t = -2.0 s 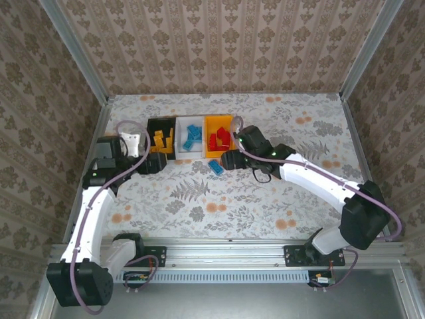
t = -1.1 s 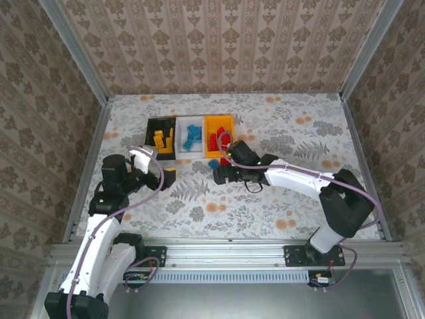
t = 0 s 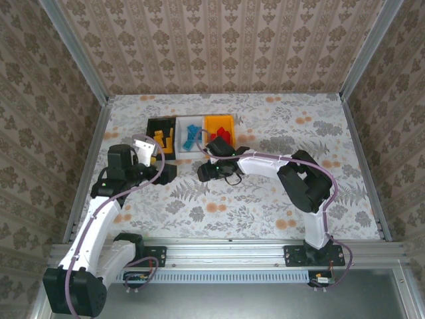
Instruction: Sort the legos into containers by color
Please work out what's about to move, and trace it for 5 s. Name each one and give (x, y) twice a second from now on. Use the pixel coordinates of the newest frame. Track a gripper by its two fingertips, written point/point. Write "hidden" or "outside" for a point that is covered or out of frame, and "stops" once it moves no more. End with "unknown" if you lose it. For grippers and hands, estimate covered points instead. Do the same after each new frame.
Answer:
blue lego brick: hidden hidden hidden hidden (206, 141) (199, 121) (194, 126) (193, 140) (192, 148) stops
robot's right gripper: (202, 176)/(215, 173) (197, 170)/(215, 166) (208, 171)/(214, 170) (210, 178)/(216, 177) (205, 153)/(211, 153) (195, 124)/(201, 124) (194, 133)/(199, 133) (189, 130)/(199, 131) (220, 155)/(236, 152) (222, 166)/(239, 164) (218, 163)/(234, 161)

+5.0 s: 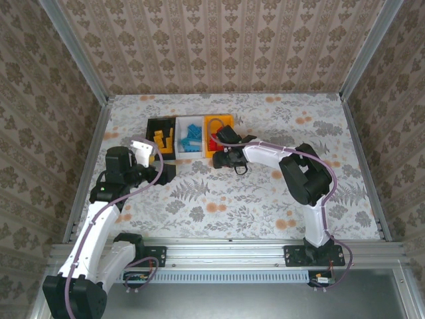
robot's left gripper: (154, 158)/(175, 165) (155, 158)/(175, 165) (155, 158)/(175, 165) (156, 159)/(176, 166) (158, 159)/(177, 166) (158, 159)/(177, 167) (158, 159)/(178, 167) (148, 163)/(170, 169) (132, 163)/(157, 166) (124, 165)/(150, 164) (121, 166)/(147, 165)
robot's right gripper: (218, 163)/(234, 161) (226, 165)/(236, 164) (222, 145)/(232, 145) (214, 128)/(223, 128) (209, 125)/(219, 126) (208, 128)/(221, 130) (213, 132)/(227, 134) (245, 123)/(261, 126) (277, 130)/(298, 131) (280, 138)/(304, 136) (278, 147)/(301, 146)

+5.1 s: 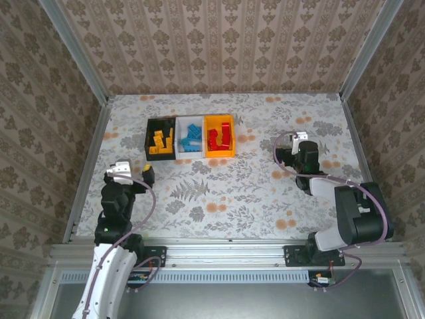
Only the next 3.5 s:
robot's left gripper: (119, 166)/(146, 165) (119, 161)/(143, 158) (119, 157)/(143, 154) (129, 151)/(151, 151) (124, 154)/(147, 152) stops

